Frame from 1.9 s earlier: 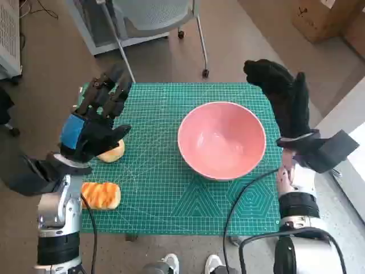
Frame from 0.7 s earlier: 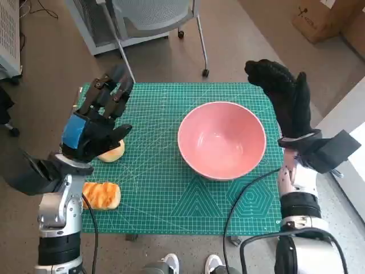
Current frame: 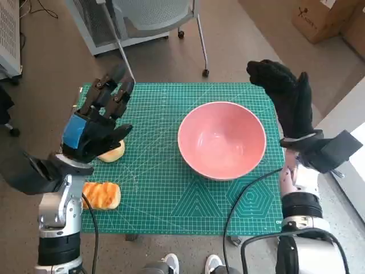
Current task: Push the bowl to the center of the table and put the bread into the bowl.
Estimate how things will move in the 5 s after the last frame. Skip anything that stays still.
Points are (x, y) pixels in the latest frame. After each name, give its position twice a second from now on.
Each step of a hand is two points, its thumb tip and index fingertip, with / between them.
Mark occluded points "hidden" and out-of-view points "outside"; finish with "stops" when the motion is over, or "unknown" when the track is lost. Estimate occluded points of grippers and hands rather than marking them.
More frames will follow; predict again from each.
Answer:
pink bowl: (221, 141) (221, 141) (221, 141) (221, 141) (219, 142) (207, 146) (195, 147) (185, 149) stops
left robot hand: (131, 127)/(132, 80) (130, 128)/(131, 82) (129, 129)/(129, 82) (128, 130)/(128, 82) (122, 132)/(119, 85) (117, 139)/(113, 91) (110, 142)/(104, 93) (108, 142)/(101, 94) (108, 141)/(100, 94) (105, 154)/(96, 94) (100, 179)/(97, 108)
right robot hand: (304, 74)/(265, 62) (322, 77)/(283, 67) (313, 83)/(281, 78) (304, 90)/(280, 88) (276, 96)/(253, 98) (260, 94)/(238, 97) (244, 89)/(223, 92) (232, 86)/(210, 90) (237, 75)/(213, 80) (275, 58)/(241, 54) (304, 48)/(262, 35)

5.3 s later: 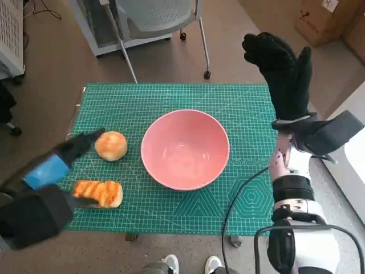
long striped bread: (95, 196) (95, 196) (95, 196) (95, 196) (96, 196) (96, 197) (94, 197) (91, 191) (94, 176) (132, 139) (175, 135)
left robot hand: (96, 202)/(103, 131) (95, 206)/(109, 145) (94, 211)/(116, 159) (93, 213)/(115, 171) (93, 213)/(113, 177) (93, 212)/(113, 182) (91, 210)/(111, 185) (88, 204)/(108, 178) (88, 190)/(113, 160) (118, 154)/(151, 122) (162, 148)/(196, 122)
right robot hand: (307, 49)/(263, 34) (303, 50)/(260, 37) (300, 52)/(257, 40) (299, 53)/(256, 42) (297, 55)/(255, 44) (293, 59)/(252, 48) (293, 60)/(252, 49) (292, 62)/(251, 51) (292, 62)/(251, 51) (289, 64)/(249, 54) (296, 62)/(254, 51)

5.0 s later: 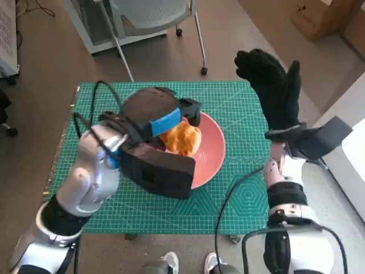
long striped bread: (175, 135) (184, 143) (189, 149) (189, 153) stops
left robot hand: (162, 148)/(196, 122) (170, 153)/(206, 126) (174, 158)/(213, 125) (168, 157)/(207, 116) (143, 154)/(176, 101) (110, 157)/(137, 100) (100, 159)/(124, 106) (101, 159)/(122, 110) (102, 158)/(121, 114) (106, 157)/(124, 118) (105, 157)/(124, 124)
right robot hand: (296, 62)/(254, 51) (299, 67)/(258, 55) (300, 69)/(259, 57) (300, 69)/(260, 57) (300, 68)/(259, 57) (300, 67)/(260, 57) (301, 66)/(260, 56) (302, 65)/(261, 55) (304, 64)/(262, 53) (307, 63)/(265, 52) (309, 65)/(267, 53)

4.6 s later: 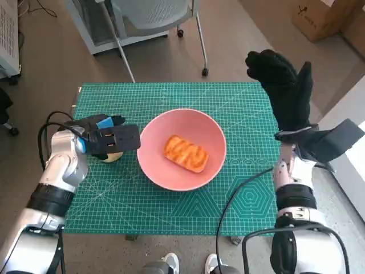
round bread bun: (109, 147) (109, 147) (108, 144) (107, 141) (108, 124) (134, 117) (171, 124) (184, 133) (190, 138) (196, 139) (197, 139)
left robot hand: (106, 157)/(124, 120) (105, 157)/(124, 126) (105, 155)/(124, 127) (103, 153)/(121, 124) (102, 136)/(127, 114) (124, 130)/(153, 108) (160, 136)/(190, 118) (174, 143)/(203, 129) (177, 153)/(209, 116) (180, 152)/(205, 104) (168, 132)/(178, 68)
right robot hand: (307, 63)/(266, 51) (310, 66)/(268, 53) (310, 66)/(268, 53) (310, 66)/(268, 53) (309, 67)/(267, 53) (306, 68)/(265, 55) (306, 67)/(265, 54) (308, 69)/(267, 56) (311, 70)/(270, 55) (312, 69)/(269, 54) (311, 63)/(267, 48)

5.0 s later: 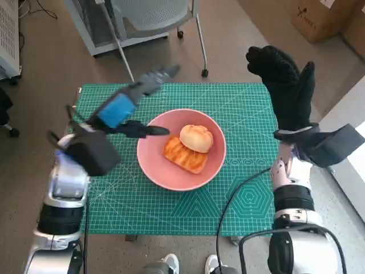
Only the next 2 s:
left robot hand: (168, 132)/(178, 68) (136, 97)/(121, 38) (122, 92)/(106, 38) (124, 94)/(111, 36) (127, 96)/(116, 35)
right robot hand: (311, 63)/(267, 48) (305, 59)/(261, 44) (298, 57)/(255, 43) (298, 55)/(255, 40) (301, 56)/(256, 39)

